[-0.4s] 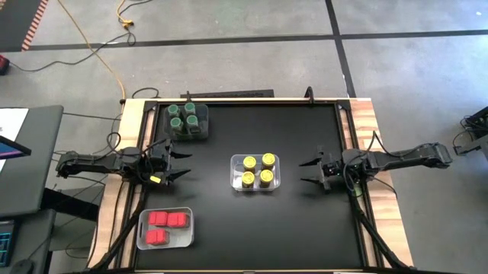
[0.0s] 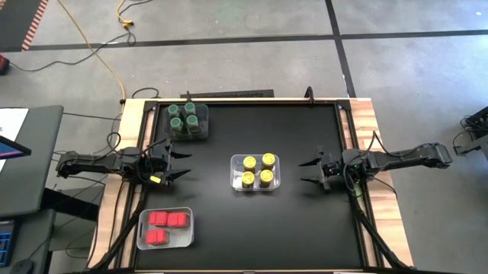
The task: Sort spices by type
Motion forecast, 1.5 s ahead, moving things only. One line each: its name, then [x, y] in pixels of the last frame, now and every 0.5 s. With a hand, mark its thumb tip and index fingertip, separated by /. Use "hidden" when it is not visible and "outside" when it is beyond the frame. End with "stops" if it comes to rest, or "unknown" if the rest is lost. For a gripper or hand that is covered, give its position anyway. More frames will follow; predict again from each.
human hand: outside [0, 269]/[2, 259] [3, 272]/[18, 259] [3, 272]/[20, 263]

